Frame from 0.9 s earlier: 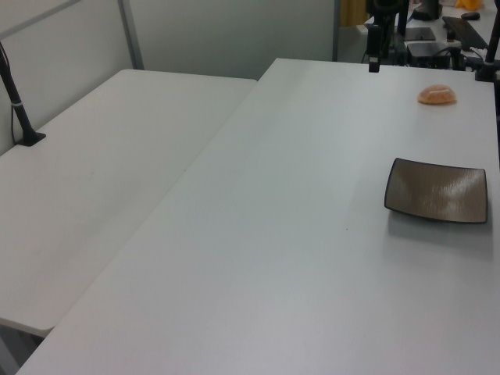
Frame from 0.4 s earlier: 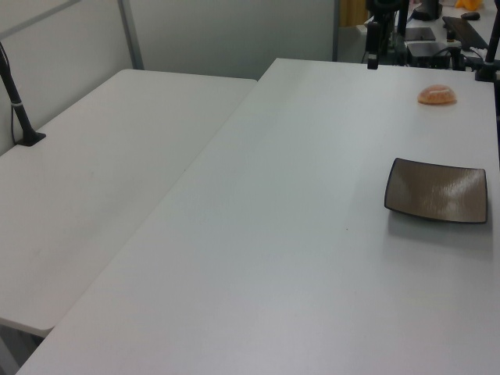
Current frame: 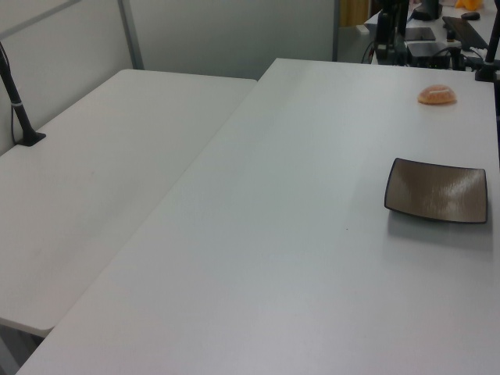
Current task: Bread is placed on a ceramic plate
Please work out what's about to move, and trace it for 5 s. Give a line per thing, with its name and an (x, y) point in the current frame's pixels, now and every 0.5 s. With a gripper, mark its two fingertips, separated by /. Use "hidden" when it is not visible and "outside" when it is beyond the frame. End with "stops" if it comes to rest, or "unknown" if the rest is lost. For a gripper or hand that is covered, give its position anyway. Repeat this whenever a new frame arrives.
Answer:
bread roll: (437, 95) (437, 95) (437, 95) (437, 95) (437, 95) (436, 95) (431, 86) (408, 89) (394, 95) (405, 110) (428, 143)
gripper: (389, 44)/(382, 59) (410, 23)/(407, 40) (434, 34)/(432, 51) (439, 63)/(440, 79) (441, 78)/(442, 95) (437, 87)/(438, 101) (434, 84)/(435, 93) (411, 79)/(409, 87) (391, 95)/(388, 103) (403, 105)/(402, 113) (429, 141)/(432, 149)

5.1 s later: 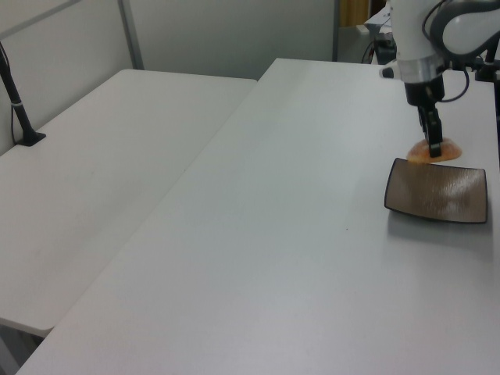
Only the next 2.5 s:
bread roll: (434, 151) (436, 183) (435, 195) stops
gripper: (432, 148)/(436, 157) (430, 177)/(438, 189) (419, 165)/(430, 183) (389, 95)/(385, 111) (378, 63)/(369, 79) (388, 65)/(379, 83)

